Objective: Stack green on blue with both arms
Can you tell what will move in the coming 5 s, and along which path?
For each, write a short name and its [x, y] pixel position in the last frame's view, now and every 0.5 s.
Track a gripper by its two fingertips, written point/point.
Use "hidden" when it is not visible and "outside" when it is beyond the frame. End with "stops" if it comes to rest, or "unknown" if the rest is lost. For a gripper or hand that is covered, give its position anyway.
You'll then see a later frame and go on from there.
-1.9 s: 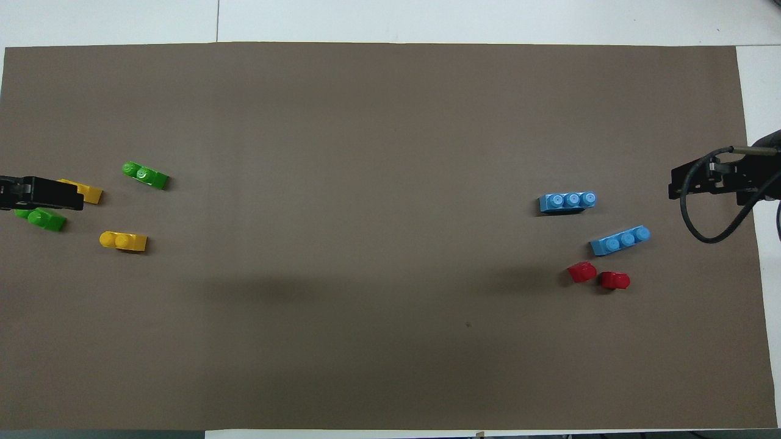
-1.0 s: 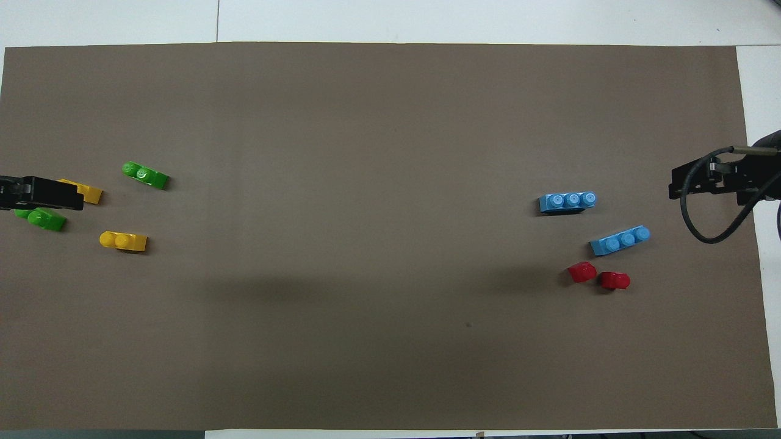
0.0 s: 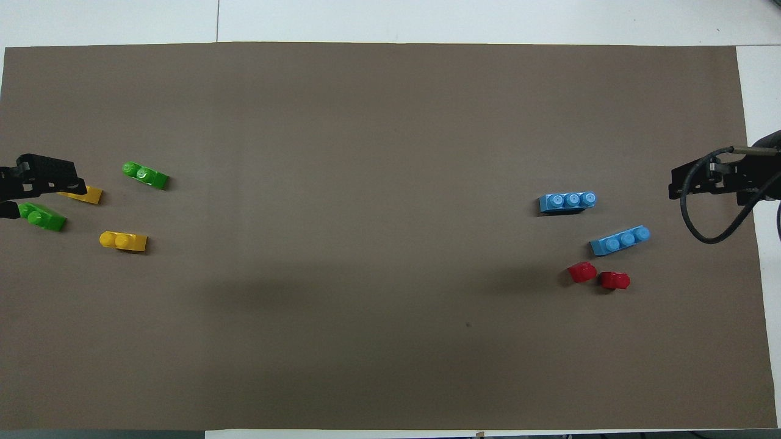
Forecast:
robot's left gripper: [77, 185]/[15, 209] [80, 160]/[41, 207] [97, 146]/[72, 196] [116, 145]/[93, 191] [117, 146]/[96, 189] [120, 139]/[105, 182] [128, 139]/[116, 181] [136, 149]/[125, 190] [136, 159]/[133, 177] [131, 152]/[129, 167] [132, 150]/[128, 167]
robot's right gripper: [739, 197]/[674, 192] [739, 197]/[674, 192] [739, 197]/[674, 191] [739, 197]/[674, 191] [737, 189]/[674, 174] [698, 186]/[657, 147] [643, 176]/[627, 127] [611, 187]/[602, 140] [604, 200]/[595, 156] [588, 212]/[582, 170] [584, 210]/[580, 175]

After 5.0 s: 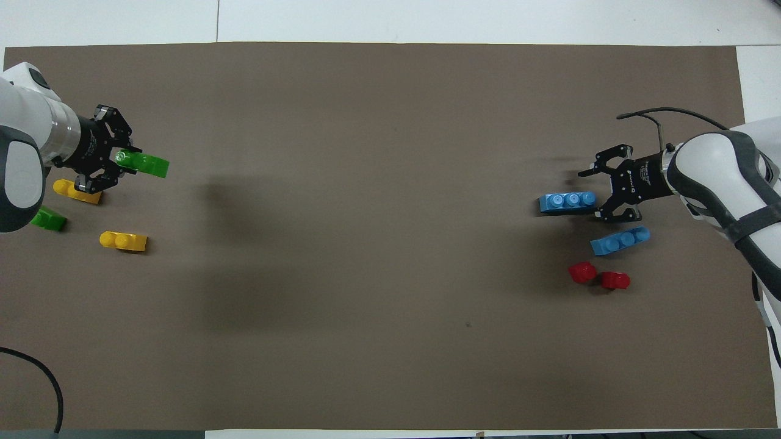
green toy brick: [143, 163] [153, 170] [160, 174] [165, 174] [229, 186] [295, 203] [332, 207] [359, 207] [368, 205] [376, 205] hidden
blue toy brick: [567, 202] [571, 186] [543, 173] [454, 176] [395, 193] [386, 202] [386, 207] stops
robot's left gripper: [133, 150]/[128, 168] [154, 161]/[149, 180] [151, 162]/[146, 181] [154, 162]/[149, 182] [214, 172]/[213, 192] [281, 195]/[282, 214] [323, 198]/[325, 216] [347, 201]/[349, 218] [357, 197]/[359, 214] [367, 203]/[369, 219] [363, 199]/[366, 216]
robot's right gripper: [584, 210]/[580, 176] [588, 199]/[588, 184] [581, 167]/[580, 150] [472, 181]/[470, 164] [413, 198]/[413, 181] [406, 209]/[407, 193] [406, 215]/[407, 200] stops

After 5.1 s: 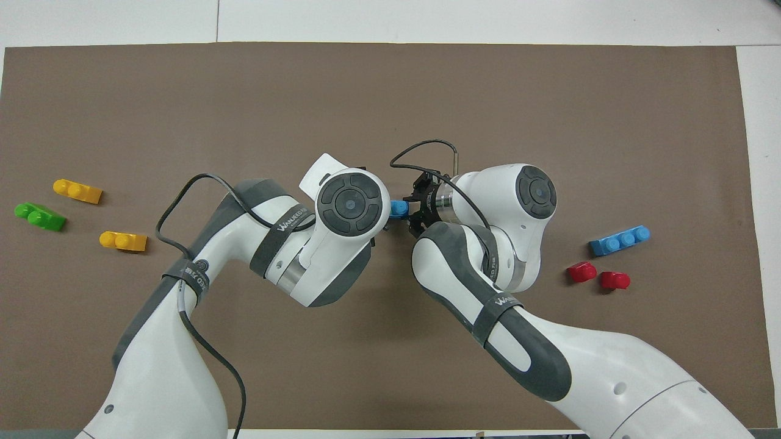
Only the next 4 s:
robot's left gripper: [364, 198]/[365, 214] [365, 197]/[367, 213] [357, 176]/[360, 219] [302, 140]/[299, 191] [241, 120]/[223, 168] [201, 121]/[158, 153] [146, 126]/[88, 140] [113, 145]/[47, 143] [90, 134]/[21, 136]
robot's right gripper: [405, 216]/[407, 201] [405, 216]/[407, 200] [407, 217]/[409, 198] [424, 212]/[430, 170] [500, 182]/[489, 140] [609, 156]/[575, 127] [690, 161]/[640, 146] [737, 187]/[675, 178] [732, 190]/[670, 183]

